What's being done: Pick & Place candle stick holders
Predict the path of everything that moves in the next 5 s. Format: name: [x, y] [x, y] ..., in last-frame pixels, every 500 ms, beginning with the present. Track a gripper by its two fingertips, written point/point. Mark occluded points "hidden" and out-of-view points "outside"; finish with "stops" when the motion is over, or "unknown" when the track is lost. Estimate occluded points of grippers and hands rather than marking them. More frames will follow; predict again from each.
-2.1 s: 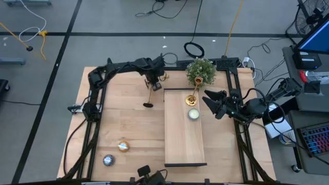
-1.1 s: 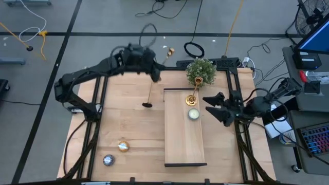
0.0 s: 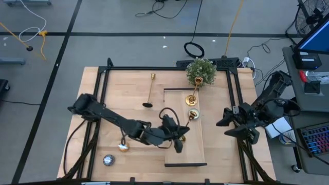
short gold candlestick holder: [186, 129] [191, 136] [188, 132] [182, 125] [181, 123] [184, 125] [185, 125] [185, 125] [184, 123] [184, 126] [183, 126]
robot's left gripper: [189, 127]/[189, 128] [196, 135]/[196, 136] [194, 130]/[194, 131] [183, 123]/[183, 123] [187, 123]/[187, 123] [190, 124]/[190, 125] [190, 125]/[190, 125] [190, 124]/[190, 125] [190, 123]/[190, 124] [189, 121]/[189, 125] [188, 119]/[189, 125]

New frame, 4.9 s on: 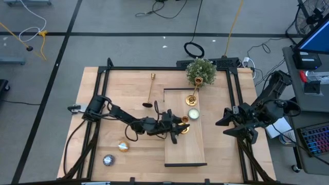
robot's left gripper: [188, 120]/[189, 125] [187, 122]/[188, 129] [177, 121]/[180, 127] [167, 133]/[168, 135] [125, 159]/[125, 160] [119, 147]/[119, 147] [111, 160]/[111, 160] [109, 161]/[109, 161] [98, 164]/[98, 166] [100, 151]/[101, 165] [107, 151]/[107, 165]
robot's right gripper: [223, 132]/[216, 124] [223, 132]/[216, 124] [222, 132]/[215, 125] [222, 133]/[215, 125] [221, 133]/[215, 125] [219, 132]/[213, 124] [219, 132]/[213, 124] [216, 125]/[212, 118] [214, 115]/[213, 108] [214, 111]/[214, 105] [214, 111]/[214, 105]

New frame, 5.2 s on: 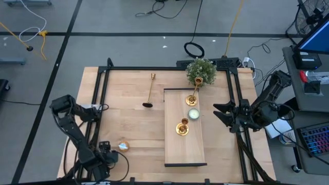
purple patterned tin with yellow candle: hidden hidden hidden hidden [116, 154] [129, 135] [147, 119] [166, 120] [174, 116] stops
robot's left gripper: [108, 151]/[108, 166] [109, 152]/[109, 166] [109, 156]/[109, 170] [111, 158]/[111, 169] [115, 154]/[118, 164] [135, 131]/[134, 137] [154, 117]/[150, 121] [173, 119]/[169, 123] [181, 114]/[178, 117] [186, 117]/[181, 118] [170, 101]/[154, 106]
robot's right gripper: [214, 111]/[214, 105] [214, 111]/[214, 105] [214, 111]/[214, 105] [214, 112]/[214, 105] [214, 111]/[214, 105] [217, 110]/[215, 105] [226, 119]/[219, 112] [214, 133]/[211, 118] [201, 137]/[203, 118] [194, 136]/[197, 117] [202, 134]/[205, 111]

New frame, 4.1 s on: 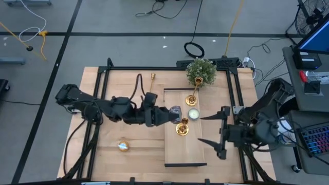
purple patterned tin with yellow candle: [175, 115] [174, 116] [172, 118] [171, 119] [174, 124] [177, 129] [180, 132] [184, 134] [187, 131] [189, 129] [192, 129]
robot's left gripper: [182, 114]/[179, 116] [185, 113]/[177, 114] [172, 107]/[154, 113] [180, 118]/[160, 124] [183, 127]/[163, 131] [187, 131]/[167, 134] [192, 132]/[173, 134] [192, 136]/[174, 139] [197, 135]/[180, 136] [197, 131]/[181, 134] [199, 132]/[183, 134]
robot's right gripper: [198, 138]/[200, 118] [194, 136]/[198, 116] [202, 134]/[204, 111] [192, 140]/[191, 117] [184, 140]/[182, 117] [184, 140]/[182, 117] [183, 138]/[182, 117] [187, 139]/[187, 117] [188, 140]/[188, 119] [193, 145]/[194, 122] [189, 139]/[191, 117]

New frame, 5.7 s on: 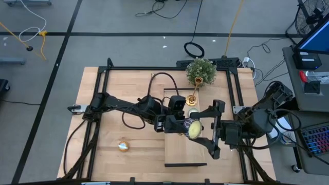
purple patterned tin with yellow candle: [192, 128] [193, 128] [193, 122] [202, 128] [211, 134] [202, 141] [196, 137] stops
robot's left gripper: [201, 132]/[186, 134] [201, 132]/[186, 135] [205, 134]/[188, 137] [202, 132]/[189, 133] [184, 115]/[176, 122] [165, 118]/[158, 128] [162, 128]/[155, 137] [159, 134]/[152, 142] [158, 137]/[150, 146] stops
robot's right gripper: [188, 136]/[190, 115] [188, 134]/[190, 116] [189, 130]/[192, 112] [214, 119]/[217, 101] [215, 138]/[215, 123] [199, 146]/[201, 134] [194, 142]/[197, 131] stops

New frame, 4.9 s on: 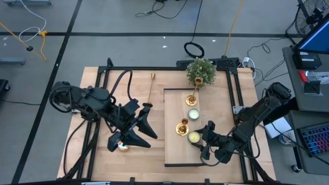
robot's left gripper: [158, 137]/[151, 146] [158, 137]/[151, 146] [158, 137]/[152, 145] [158, 137]/[151, 146] [158, 138]/[152, 146] [158, 138]/[152, 146] [158, 138]/[152, 146] [158, 138]/[152, 146] [159, 135]/[154, 143] [150, 106]/[154, 111] [143, 88]/[149, 89]
robot's right gripper: [193, 143]/[196, 133] [194, 143]/[197, 133] [195, 143]/[198, 132] [195, 144]/[198, 132] [194, 144]/[197, 132] [193, 143]/[196, 130] [192, 144]/[196, 129] [194, 140]/[198, 125] [198, 130]/[201, 115] [207, 126]/[205, 110] [207, 127]/[205, 111]

